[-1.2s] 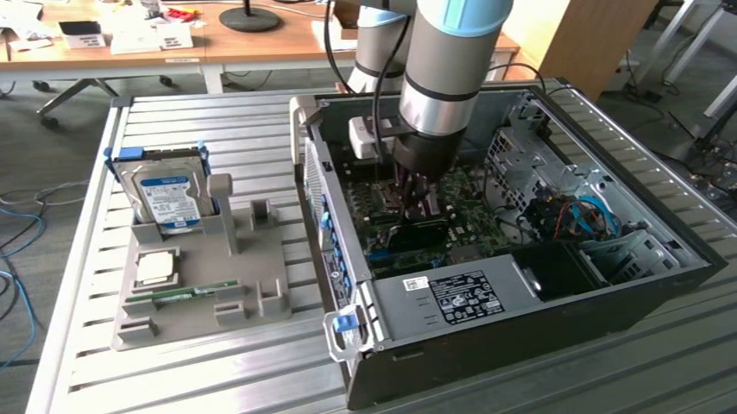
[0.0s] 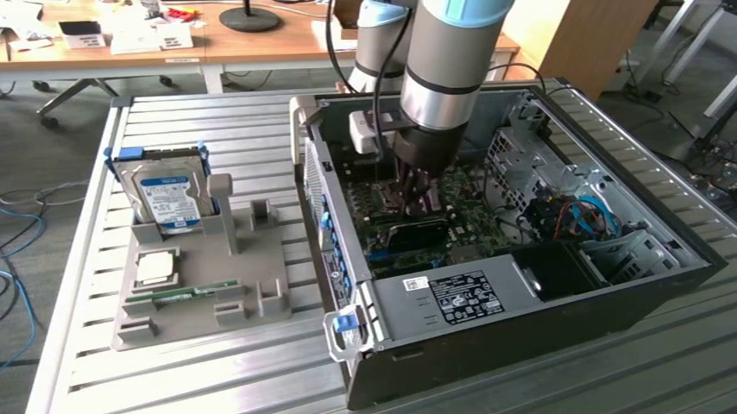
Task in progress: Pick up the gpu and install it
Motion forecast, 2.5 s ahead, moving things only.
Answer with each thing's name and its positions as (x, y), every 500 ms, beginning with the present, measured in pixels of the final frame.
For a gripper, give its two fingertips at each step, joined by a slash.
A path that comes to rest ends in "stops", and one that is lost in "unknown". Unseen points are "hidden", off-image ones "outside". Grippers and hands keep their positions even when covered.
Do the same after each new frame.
gripper: (406, 219)/(407, 219) (408, 213)/(408, 213) (410, 207)/(410, 207) (412, 201)/(412, 201) (414, 198)/(414, 198) (415, 194)/(415, 194)

